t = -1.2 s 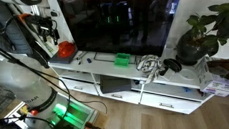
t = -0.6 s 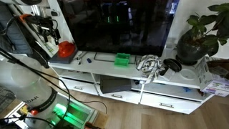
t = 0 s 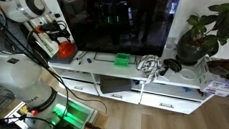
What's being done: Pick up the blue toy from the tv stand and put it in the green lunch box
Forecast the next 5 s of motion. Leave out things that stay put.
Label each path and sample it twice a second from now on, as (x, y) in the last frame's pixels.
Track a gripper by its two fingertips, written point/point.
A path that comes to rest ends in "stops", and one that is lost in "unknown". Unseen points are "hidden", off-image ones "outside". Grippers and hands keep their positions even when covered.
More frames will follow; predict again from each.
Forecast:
gripper: (70, 42)/(61, 44) (80, 48)/(71, 49) (84, 51)/(75, 54) (85, 54)/(76, 56) (89, 54)/(81, 58) (88, 56)/(80, 59) (90, 58)/(82, 61) (91, 58)/(84, 61) (90, 60)/(87, 61) (91, 59)/(88, 60) (94, 61)/(90, 61)

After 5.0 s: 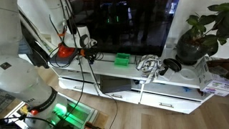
small blue toy: (91, 62) (96, 63) (101, 64) (106, 65) (111, 63) (116, 62) (119, 61) (120, 60) (120, 60) (121, 61) (121, 62)
gripper: (94, 61)/(90, 61) (97, 62)/(94, 62) (100, 63)/(97, 62) (110, 66)/(107, 64) (114, 68)/(112, 66) (117, 66)/(117, 63) (119, 61)/(120, 59) (119, 61)/(120, 58) (120, 61)/(121, 59) (122, 62)/(124, 57) (124, 63)/(124, 57)

